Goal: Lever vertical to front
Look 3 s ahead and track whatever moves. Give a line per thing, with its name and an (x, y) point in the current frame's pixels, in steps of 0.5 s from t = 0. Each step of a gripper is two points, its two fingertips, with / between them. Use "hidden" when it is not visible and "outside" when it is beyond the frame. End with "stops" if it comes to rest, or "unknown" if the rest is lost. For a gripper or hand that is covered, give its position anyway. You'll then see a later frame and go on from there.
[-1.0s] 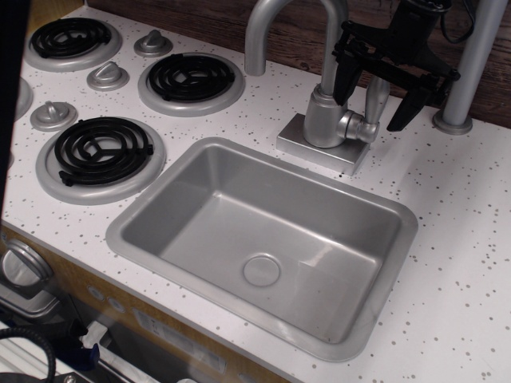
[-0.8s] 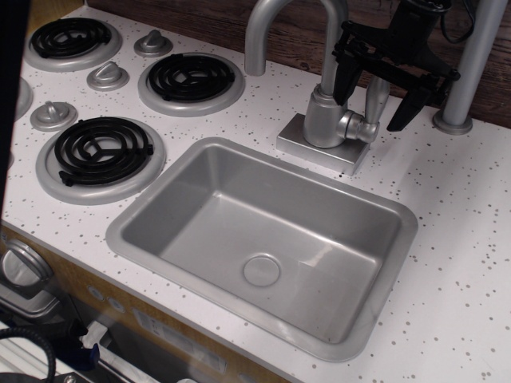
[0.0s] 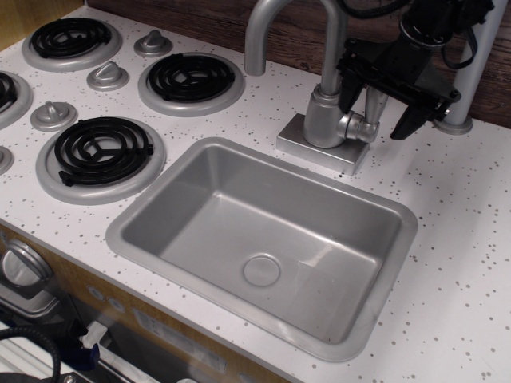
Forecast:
silver faucet lever: (374, 109) (374, 109) (374, 109) (372, 112) (367, 123) (363, 132) (360, 142)
black robot gripper: (344, 113)/(394, 138) (357, 84)/(406, 109) (367, 81)/(398, 99) (365, 92)/(388, 102) (355, 113)/(379, 124) (349, 132)/(372, 142) (343, 152)/(365, 160)

